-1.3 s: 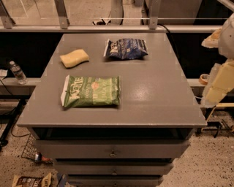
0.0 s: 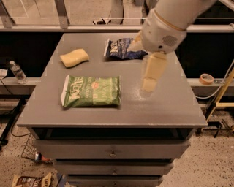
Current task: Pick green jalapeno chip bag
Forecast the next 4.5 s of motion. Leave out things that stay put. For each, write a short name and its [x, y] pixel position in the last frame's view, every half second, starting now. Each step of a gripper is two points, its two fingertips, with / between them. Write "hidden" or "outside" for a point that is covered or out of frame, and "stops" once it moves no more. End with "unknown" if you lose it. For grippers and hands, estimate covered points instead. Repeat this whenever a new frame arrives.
green jalapeno chip bag: [91, 91] [91, 91] [91, 91] [91, 91] [91, 91] [91, 91] [90, 91] [89, 90] [89, 88] [90, 56]
robot gripper with cream fingers: [145, 96]/[128, 50] [133, 99]/[123, 56] [122, 103]/[118, 62] [114, 106]/[115, 67] [114, 109]/[115, 70] [113, 111]/[114, 73] [112, 110]/[113, 77] [111, 104]/[112, 85] [110, 98]/[111, 92] [112, 65]/[112, 60]

